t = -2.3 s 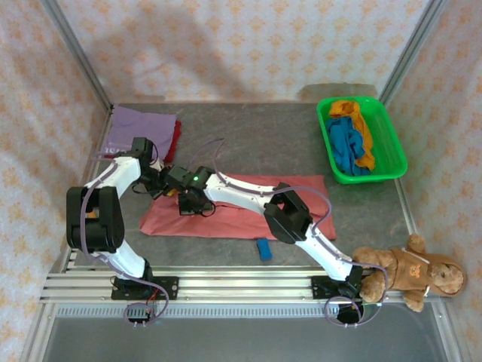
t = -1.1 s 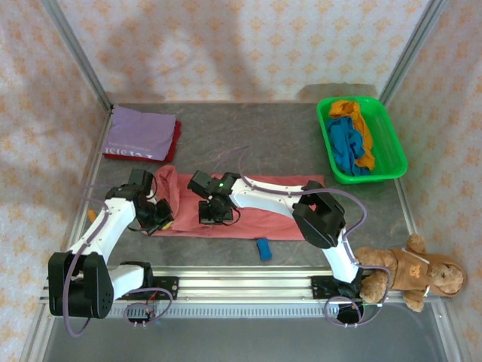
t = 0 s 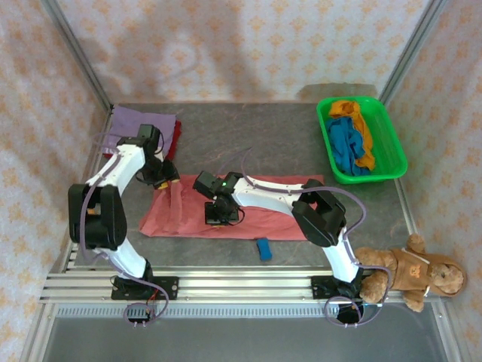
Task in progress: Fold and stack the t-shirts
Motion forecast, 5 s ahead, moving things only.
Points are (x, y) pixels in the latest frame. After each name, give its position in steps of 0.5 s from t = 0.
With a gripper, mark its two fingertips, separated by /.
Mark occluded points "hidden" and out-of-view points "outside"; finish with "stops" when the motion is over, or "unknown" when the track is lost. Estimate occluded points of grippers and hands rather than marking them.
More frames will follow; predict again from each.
robot's left gripper: (167, 185)/(176, 181) (172, 177)/(176, 175) (161, 169)/(161, 169) (153, 181)/(157, 180) (144, 193)/(156, 188) (159, 225)/(168, 220) (163, 225)/(166, 223) (165, 220)/(165, 220) (173, 230)/(173, 230) (170, 227)/(170, 227) (166, 234)/(166, 234)
robot's right gripper: (217, 224)/(217, 224) (217, 225)/(217, 225) (219, 225)/(219, 225) (219, 225)/(219, 225) (219, 225)/(219, 225) (219, 225)/(219, 225) (220, 225)/(220, 225) (220, 224)/(220, 224) (222, 217)/(222, 217) (224, 215)/(224, 215) (226, 216)/(226, 216)

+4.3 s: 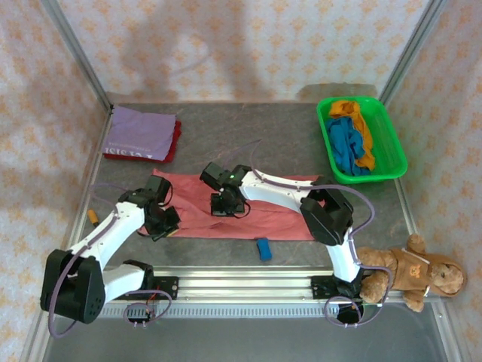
coral pink t-shirt: (240, 207) (240, 207) (240, 207) (240, 207) (240, 206) (241, 205) (243, 204) (245, 203) (246, 202) (246, 201) (257, 193)
robot's left gripper: (174, 231)/(174, 231) (166, 231)/(166, 231) (168, 237)/(168, 237) (148, 211)/(160, 202) (150, 180)/(158, 175) (152, 178)/(158, 175) (157, 170)/(157, 170) (154, 171)/(162, 166) (142, 155)/(153, 147) (139, 177)/(153, 167) (139, 190)/(153, 180)
robot's right gripper: (223, 215)/(223, 215) (226, 216)/(226, 216) (226, 216)/(226, 216) (223, 216)/(235, 215) (235, 178)/(247, 181) (236, 176)/(247, 180) (247, 174)/(258, 180) (258, 171)/(268, 177) (220, 161)/(235, 167) (178, 188)/(199, 193) (190, 161)/(209, 171)

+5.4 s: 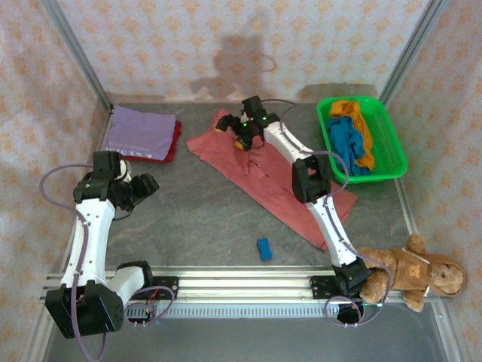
coral pink t-shirt: (276, 179) (274, 179) (274, 179) (271, 178) (270, 177) (274, 178) (282, 179) (289, 182) stops
robot's left gripper: (140, 198)/(155, 187) (151, 199)/(165, 189) (164, 196)/(179, 186) (169, 194)/(184, 184) (200, 160)/(213, 151) (221, 151)/(233, 142) (236, 140)/(247, 130) (249, 137)/(260, 128) (258, 134)/(268, 123) (256, 130)/(268, 121) (267, 163)/(284, 161)
robot's right gripper: (217, 131)/(234, 144) (236, 138)/(258, 149) (266, 196)/(291, 205) (257, 191)/(279, 202) (255, 191)/(277, 202) (266, 198)/(289, 209) (272, 215)/(294, 226) (268, 219)/(289, 232) (259, 219)/(279, 233) (286, 199)/(308, 215) (324, 208)/(340, 224)

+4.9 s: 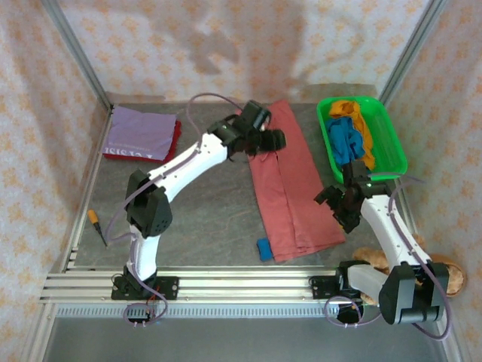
coral pink t-shirt: (289, 182) (289, 182) (289, 182) (289, 182) (289, 182) (289, 182) (289, 182) (289, 181) (288, 180) (285, 171) (282, 160)
robot's left gripper: (264, 147)/(281, 143) (262, 202)/(279, 203) (264, 212)/(281, 215) (268, 222)/(285, 227) (269, 227)/(285, 234) (280, 239)/(291, 253) (278, 247)/(285, 262) (277, 250)/(281, 260) (280, 254)/(280, 254) (286, 227)/(286, 227) (266, 195)/(266, 195)
robot's right gripper: (320, 204)/(339, 223) (325, 218)/(340, 230) (338, 222)/(345, 229) (337, 232)/(342, 238) (335, 235)/(340, 241) (336, 236)/(337, 236) (336, 236)/(336, 236) (335, 236)/(335, 236) (336, 232)/(336, 232) (336, 213)/(336, 213) (328, 184)/(328, 184)

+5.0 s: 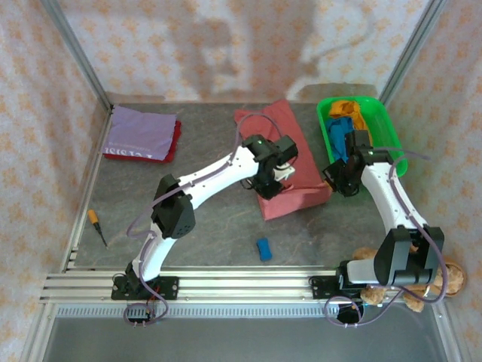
coral pink t-shirt: (282, 160) (281, 157) (280, 153) (278, 150) (277, 149) (277, 149) (277, 149) (275, 151) (268, 156) (258, 168) (254, 174)
robot's left gripper: (267, 196)/(267, 196) (259, 180)/(259, 180) (253, 164)/(253, 164) (248, 156)/(248, 156) (231, 132)/(242, 139) (244, 157)/(257, 162) (248, 194)/(261, 200) (248, 196)/(253, 198) (236, 201)/(236, 201) (220, 218)/(220, 218) (221, 226)/(221, 226)
robot's right gripper: (329, 185)/(329, 185) (319, 162)/(319, 162) (310, 148)/(310, 148) (305, 139)/(305, 139) (301, 127)/(311, 138) (297, 153)/(308, 163) (293, 159)/(305, 168) (291, 164)/(304, 172) (290, 164)/(304, 172) (285, 202)/(294, 206) (290, 214)/(292, 215)

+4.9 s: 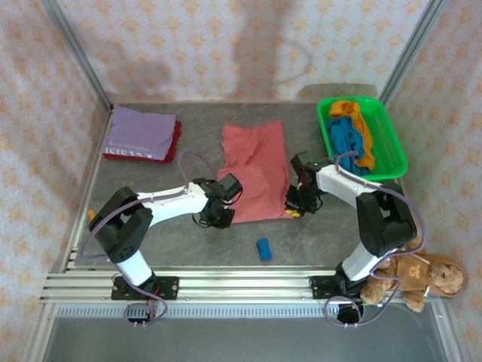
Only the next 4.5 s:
coral pink t-shirt: (255, 173) (252, 176) (254, 180) stops
robot's left gripper: (221, 224)/(222, 224) (219, 227)/(219, 228) (216, 230)/(216, 230) (216, 226)/(222, 227) (212, 191)/(221, 190) (215, 187)/(224, 186) (222, 186)/(223, 186) (224, 169)/(224, 169) (227, 174)/(227, 174) (225, 175)/(225, 175)
robot's right gripper: (290, 212)/(292, 213) (287, 216)/(292, 218) (294, 220)/(294, 220) (290, 208)/(299, 212) (281, 183)/(290, 186) (279, 184)/(286, 186) (279, 183)/(279, 183) (286, 181)/(286, 181) (292, 180)/(292, 180) (289, 180)/(294, 182)

